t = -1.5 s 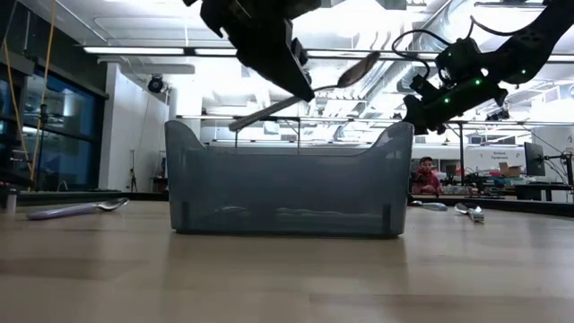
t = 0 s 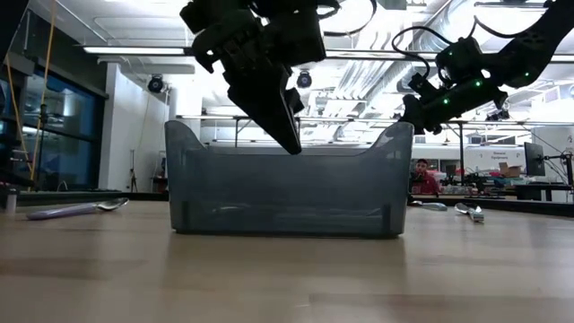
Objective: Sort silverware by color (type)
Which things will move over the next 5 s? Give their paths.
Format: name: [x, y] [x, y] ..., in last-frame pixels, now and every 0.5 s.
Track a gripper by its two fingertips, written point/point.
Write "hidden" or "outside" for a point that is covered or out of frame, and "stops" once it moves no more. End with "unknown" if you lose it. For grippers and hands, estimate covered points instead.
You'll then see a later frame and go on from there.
translucent gray plastic bin: [289, 184] [277, 184] [265, 184] [262, 184] [292, 185] [322, 186] stops
gray-handled spoon: [300, 214] [289, 214] [277, 215] [274, 216] [307, 216] [341, 217] stops
spoon with purple-gray handle: [78, 209] [78, 209] [78, 209] [78, 209] [78, 209] [78, 209] [77, 209] [77, 209] [71, 209] [83, 208] [120, 206]
robot's left gripper: [298, 152]/[296, 150] [261, 110]/[261, 110] [206, 145]/[206, 145] [188, 113]/[188, 113] [182, 166]/[182, 165] [169, 164]/[169, 164] [143, 157]/[143, 157] [111, 176]/[117, 177] [76, 211]/[85, 215] [105, 207]/[105, 208] [167, 168]/[167, 168]
robot's right gripper: [386, 134]/[386, 134] [386, 135]/[387, 135] [387, 136]/[387, 136] [387, 136]/[387, 136] [387, 137]/[387, 137] [387, 137]/[387, 137] [387, 137]/[387, 137] [387, 137]/[387, 137] [387, 137]/[387, 137] [387, 137]/[387, 137] [382, 123]/[382, 123]

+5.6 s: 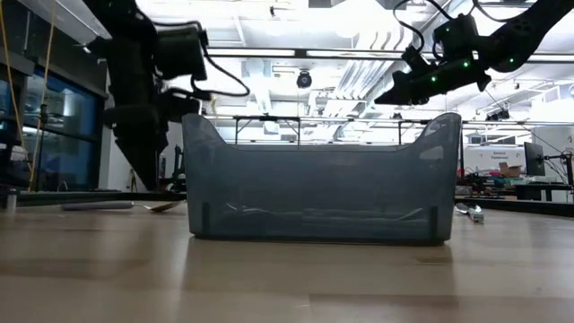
spoon with purple-gray handle: [122, 206] [122, 206] [129, 198] [172, 155] [243, 136] [288, 155] [286, 208] [287, 213] stops
robot's left gripper: [156, 190]/[154, 190] [138, 214]/[136, 215] [150, 207]/[150, 207] [191, 155]/[190, 154] [272, 109]/[272, 109] [310, 146]/[310, 146] [310, 173]/[310, 173] [301, 170]/[301, 169] [285, 160]/[285, 160] [233, 148]/[233, 148] [187, 173]/[187, 173]
robot's right gripper: [375, 102]/[375, 102] [376, 109]/[377, 109] [376, 109]/[376, 109] [376, 109]/[376, 109] [376, 109]/[376, 109] [376, 109]/[376, 109] [376, 109]/[376, 109] [376, 109]/[376, 109] [377, 112]/[377, 112] stops

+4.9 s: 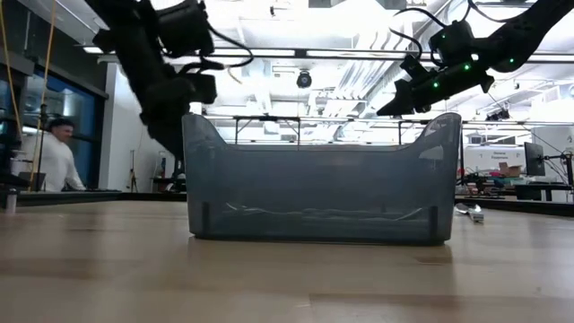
robot's left gripper: [193, 167]/[193, 167] [201, 182]/[201, 182] [216, 174]/[216, 174] [220, 162]/[220, 162] [221, 160]/[221, 160] [224, 154]/[224, 154] stops
robot's right gripper: [377, 114]/[378, 114] [379, 120]/[379, 120] [382, 124]/[382, 124] [404, 151]/[405, 151] [424, 165]/[433, 165] [431, 182]/[441, 182] [423, 191]/[433, 191] [410, 205]/[420, 205] [412, 208]/[412, 208] [390, 179]/[390, 179] [328, 126]/[328, 126]

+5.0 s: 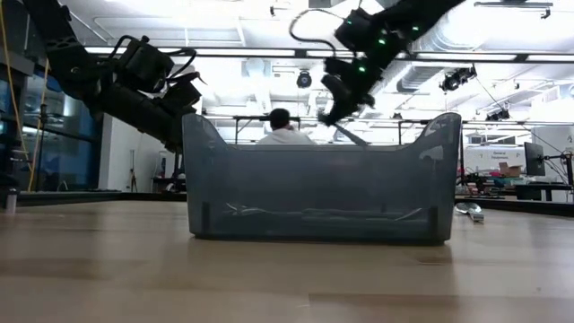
utensil with blue-gray handle: [341, 130] [309, 187] [316, 214] stops
robot's right gripper: [328, 126]/[328, 126] [289, 160]/[289, 160] [290, 188]/[290, 188] [281, 165]/[281, 165] [297, 138]/[297, 138] [383, 128]/[383, 128] [436, 164]/[443, 164] [421, 183]/[425, 183] [410, 182]/[414, 182] [394, 154]/[397, 154] [386, 132]/[388, 133]

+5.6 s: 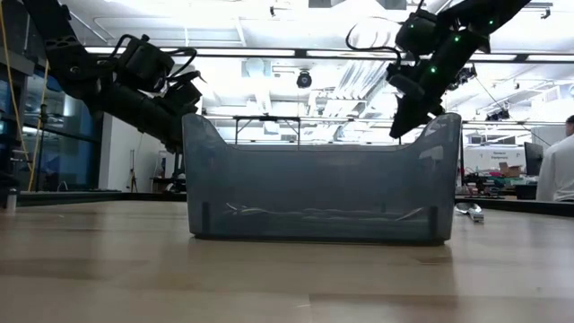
robot's right gripper: [391, 136]/[393, 137] [403, 140]/[405, 141] [459, 136]/[461, 138] [565, 123]/outside outside outside outside [503, 168]/[503, 168] [414, 115]/[415, 115] [501, 209]/[518, 210] [499, 224]/[516, 225]

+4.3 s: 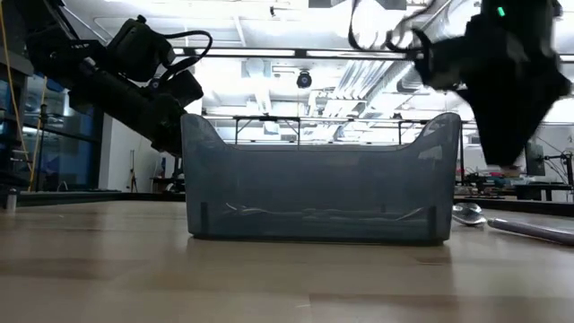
spoon with purple-gray handle: [520, 227] [523, 227] [535, 223] [540, 223] [508, 189] [455, 172] [382, 192] [323, 209] [326, 212] stops
robot's left gripper: [224, 162]/[224, 162] [226, 160]/[226, 160] [225, 160]/[225, 160] [225, 161]/[225, 161] [225, 161]/[225, 161] [224, 161]/[224, 161] [210, 159]/[210, 159] [206, 157]/[206, 157] stops
robot's right gripper: [490, 161]/[501, 163] [491, 234]/[510, 237] [486, 208]/[504, 209] [520, 226]/[529, 222] [511, 220]/[512, 220] [397, 135]/[397, 135] [305, 147]/[305, 147] [300, 180]/[302, 180] [343, 151]/[348, 151] [444, 188]/[463, 191] [464, 215]/[477, 216]

